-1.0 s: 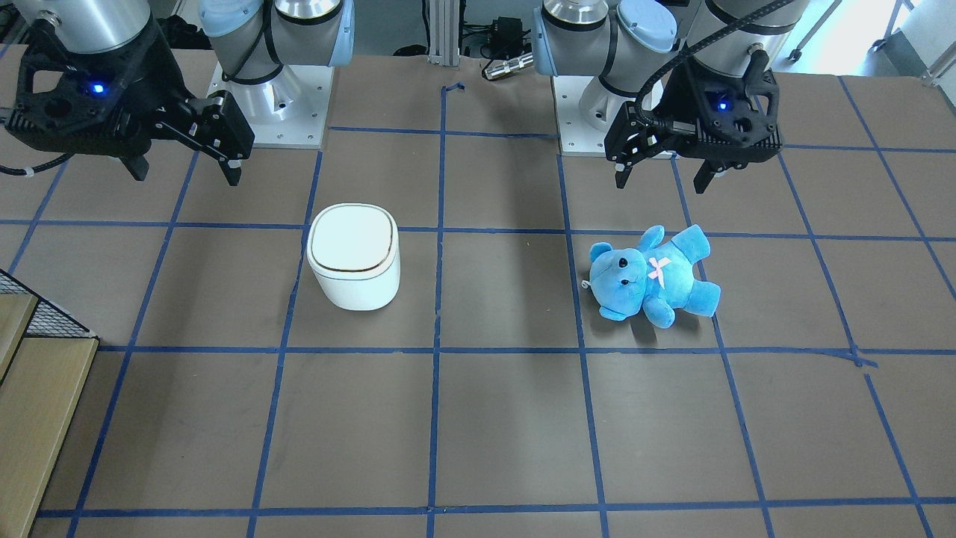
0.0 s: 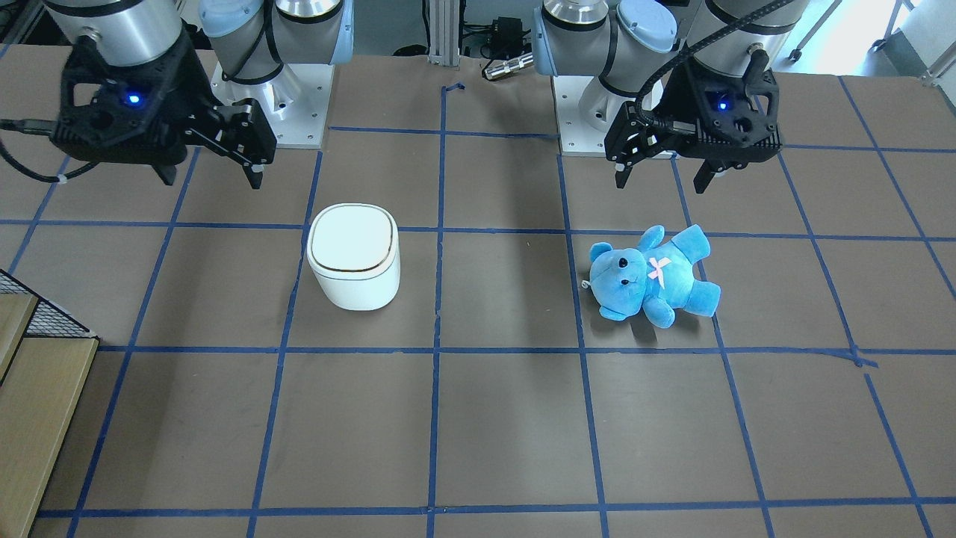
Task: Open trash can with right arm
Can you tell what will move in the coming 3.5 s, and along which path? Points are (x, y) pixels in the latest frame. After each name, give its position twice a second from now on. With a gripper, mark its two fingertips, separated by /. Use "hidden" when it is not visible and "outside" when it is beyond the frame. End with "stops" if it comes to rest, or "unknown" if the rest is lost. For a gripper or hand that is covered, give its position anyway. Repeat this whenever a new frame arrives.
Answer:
robot's right gripper: (254, 182)/(173, 177) (320, 202)/(299, 201) (335, 216)/(335, 216) (345, 224)/(345, 224) (346, 231)/(346, 231) (350, 206)/(315, 205) (288, 180)/(210, 178) (249, 182)/(165, 181)

